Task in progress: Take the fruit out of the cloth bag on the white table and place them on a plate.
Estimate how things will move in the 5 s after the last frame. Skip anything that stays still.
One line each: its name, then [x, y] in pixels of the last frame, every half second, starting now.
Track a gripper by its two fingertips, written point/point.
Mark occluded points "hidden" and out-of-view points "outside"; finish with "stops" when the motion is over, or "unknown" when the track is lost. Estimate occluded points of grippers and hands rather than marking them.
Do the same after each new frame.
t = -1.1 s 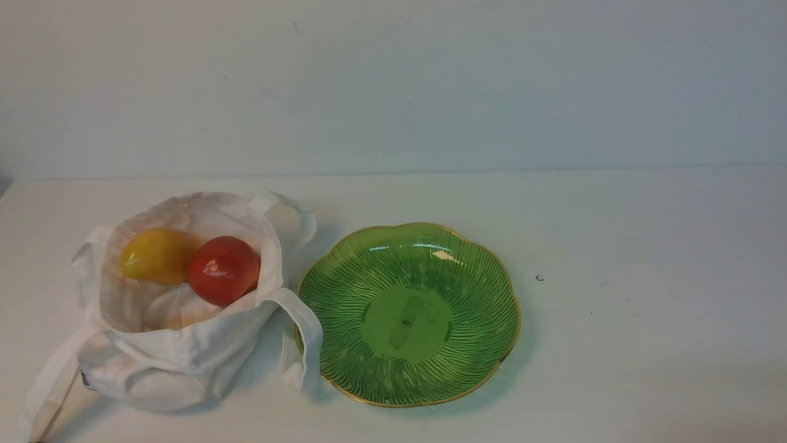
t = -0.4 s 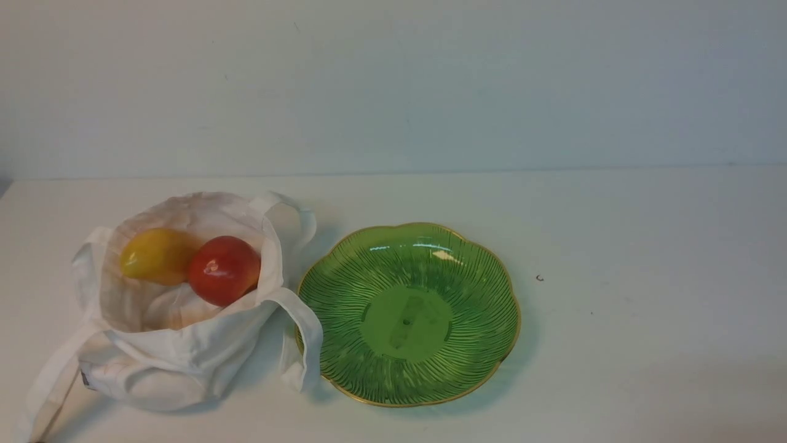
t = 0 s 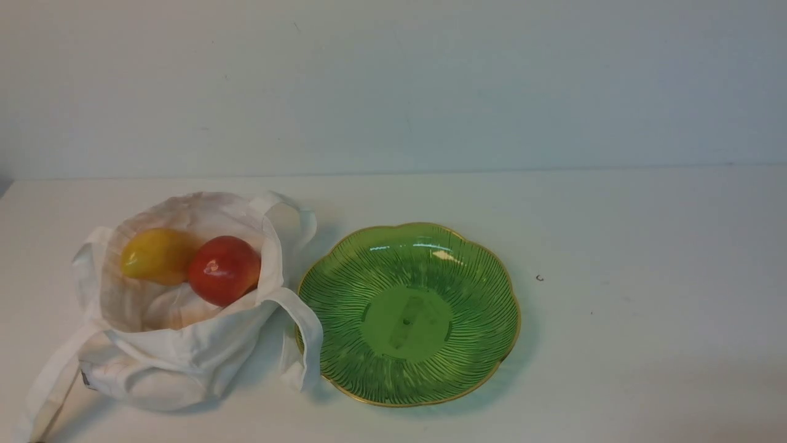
red apple: [224, 271] [224, 271] [224, 271] [224, 271] [224, 271] [224, 271] [225, 271] [230, 270] [246, 269] [348, 270] [438, 276]
robot's left gripper: outside outside [88, 431]/[88, 431] outside [128, 326]/[128, 326] [205, 256]/[208, 256] [202, 238]/[257, 253] [205, 258]/[255, 277] [199, 257]/[248, 276] [181, 211]/[242, 225] [414, 263]/[466, 284]

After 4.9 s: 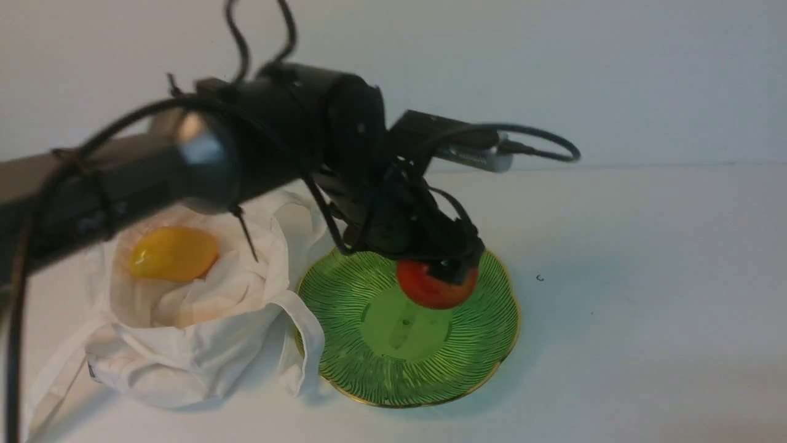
red apple: [437, 272] [445, 299] [450, 302] [452, 309] [454, 316] [446, 313] [459, 321] [459, 317] stops
robot's left gripper: [403, 254]/[457, 273] [413, 285]/[470, 306] [419, 213]/[477, 233] [296, 190]/[296, 190] [166, 326]/[166, 326] [141, 384]/[141, 384] [129, 409]/[129, 409] outside outside stops

